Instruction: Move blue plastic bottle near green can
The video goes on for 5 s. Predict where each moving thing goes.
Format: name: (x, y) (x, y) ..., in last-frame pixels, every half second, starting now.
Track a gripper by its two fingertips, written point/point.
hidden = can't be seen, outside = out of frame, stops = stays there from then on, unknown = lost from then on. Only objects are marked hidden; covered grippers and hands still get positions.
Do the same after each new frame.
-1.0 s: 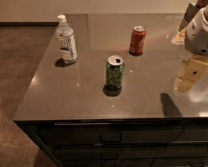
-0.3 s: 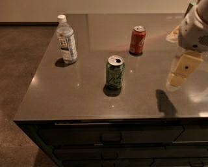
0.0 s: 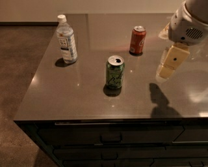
clear plastic bottle with blue and white label: (67, 41) (67, 41) (67, 41) (67, 41) (67, 41) (67, 41) (67, 41) (68, 40) (73, 34) (84, 35) (93, 41)
robot gripper: (160, 80)/(160, 36) (140, 66)/(144, 29) (115, 52)/(124, 20) (95, 50)/(105, 20) (75, 47)/(86, 20) (60, 45)/(71, 21) (54, 44)/(66, 22) (60, 38)/(67, 25) (65, 32)/(71, 22) (77, 32)/(82, 22) (87, 40)/(92, 28)

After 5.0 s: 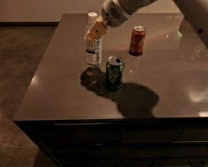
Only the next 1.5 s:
clear plastic bottle with blue and white label: (93, 41) (99, 48) (103, 52) (105, 54)
robot gripper: (87, 40)/(92, 28) (93, 46)/(98, 34) (98, 51)/(102, 38) (98, 55)/(106, 34)

